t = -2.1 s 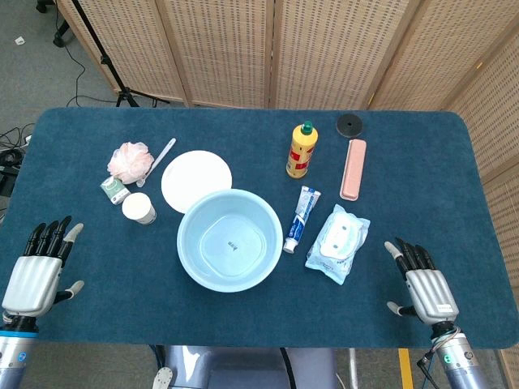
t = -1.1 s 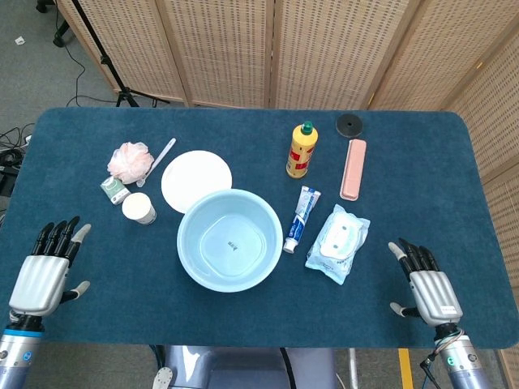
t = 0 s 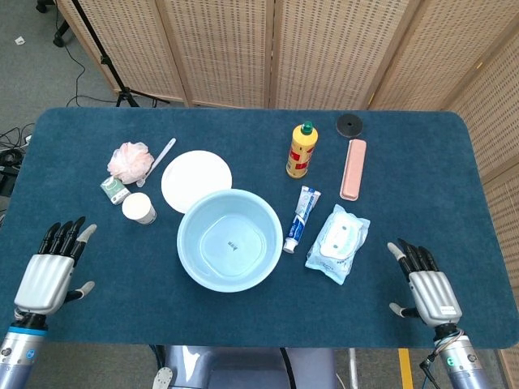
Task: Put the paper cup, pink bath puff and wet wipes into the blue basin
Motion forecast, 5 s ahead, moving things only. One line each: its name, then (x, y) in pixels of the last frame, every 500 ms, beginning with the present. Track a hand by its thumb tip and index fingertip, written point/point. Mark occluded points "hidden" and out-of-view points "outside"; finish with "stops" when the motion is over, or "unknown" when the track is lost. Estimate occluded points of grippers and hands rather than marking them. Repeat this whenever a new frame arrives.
white paper cup: (139, 208) (139, 208) (139, 208) (139, 208) (140, 209) (140, 208) (148, 203) (189, 215) (222, 233) (233, 242) (232, 241)
left robot hand: (93, 284)/(96, 225) (98, 264)/(107, 205) (108, 246)/(120, 194) (121, 232)/(132, 191) (128, 233)/(139, 189) (133, 225)/(142, 189) (139, 218)/(151, 182) (176, 230)/(195, 194) (206, 244)/(230, 209) (194, 240)/(218, 196) (144, 242)/(161, 193)
right robot hand: (390, 305)/(388, 244) (391, 304)/(389, 243) (393, 303)/(392, 242) (396, 301)/(397, 241) (399, 299)/(402, 240) (400, 300)/(402, 240) (399, 299)/(402, 240) (398, 298)/(403, 238) (400, 297)/(405, 236) (399, 298)/(403, 238) (397, 299)/(398, 239)

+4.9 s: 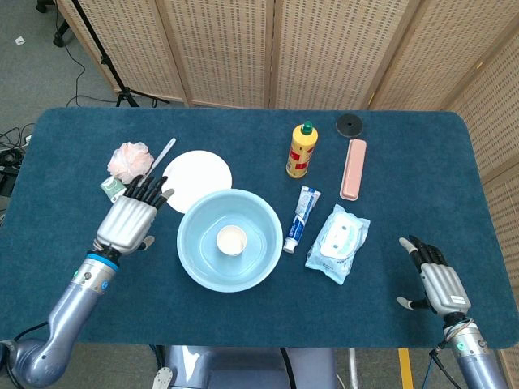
pink bath puff: (131, 162) (131, 162) (131, 162) (131, 162) (131, 162) (131, 162) (134, 163) (142, 165) (136, 147) (166, 146) (200, 193)
left robot hand: (153, 238)/(173, 190) (106, 255)/(114, 203) (104, 254)/(110, 203) (99, 228)/(107, 178) (94, 193)/(102, 145) (104, 184)/(112, 141) (128, 188)/(131, 146) (135, 177)/(138, 148) (129, 163)/(131, 129) (152, 165)/(159, 130) (178, 211)/(194, 181)
right robot hand: (397, 299)/(400, 239) (393, 300)/(393, 241) (391, 301)/(391, 241) (391, 300)/(391, 241) (393, 297)/(394, 239) (396, 298)/(397, 240) (395, 299)/(396, 241) (394, 300)/(394, 241) (392, 301)/(390, 241) (388, 301)/(386, 241) (384, 302)/(383, 241)

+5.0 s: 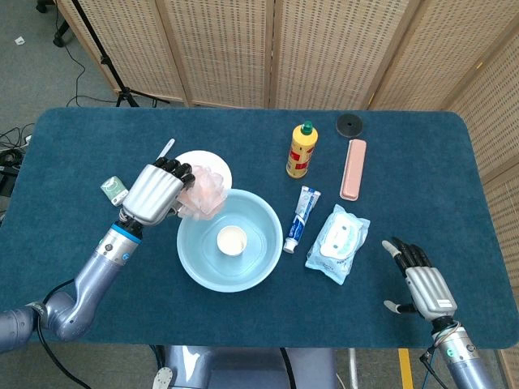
white paper cup: (232, 241) (235, 245) (242, 256) stops
pink bath puff: (200, 193) (204, 208) (218, 222) (214, 229) stops
left robot hand: (178, 211)/(194, 181) (181, 220)/(197, 188) (188, 222)/(208, 181) (150, 232)/(164, 185) (116, 248)/(119, 197) (109, 254)/(110, 203) (108, 253)/(108, 203) (108, 252)/(107, 201) (110, 253)/(109, 202) (114, 255)/(114, 204) (115, 255)/(116, 204)
right robot hand: (384, 302)/(383, 241) (386, 302)/(384, 241) (387, 301)/(386, 241) (388, 300)/(387, 240) (384, 299)/(381, 241) (375, 281)/(367, 223) (362, 277)/(344, 223) (347, 275)/(322, 225) (335, 275)/(307, 226) (333, 268)/(316, 231) (338, 267)/(322, 230)

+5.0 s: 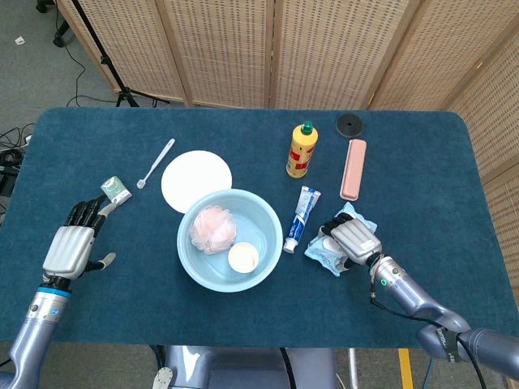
blue wet wipes pack: (341, 239) (346, 233) (349, 227) (345, 221) (313, 219) (266, 231) (250, 238) stops
left robot hand: (115, 255)/(116, 204) (115, 255)/(116, 204) (116, 255)/(117, 205) (116, 257)/(118, 206) (117, 259)/(119, 207) (117, 259)/(118, 207) (117, 259)/(118, 207) (115, 258)/(117, 207) (112, 257)/(112, 206) (108, 256)/(108, 205) (105, 255)/(104, 204)
right robot hand: (338, 267)/(322, 230) (344, 258)/(327, 222) (348, 251)/(331, 215) (344, 247)/(325, 210) (313, 250)/(290, 214) (270, 266)/(241, 231) (270, 263)/(234, 224) (281, 256)/(247, 216) (329, 263)/(309, 218) (377, 270)/(371, 220) (425, 277)/(433, 222)

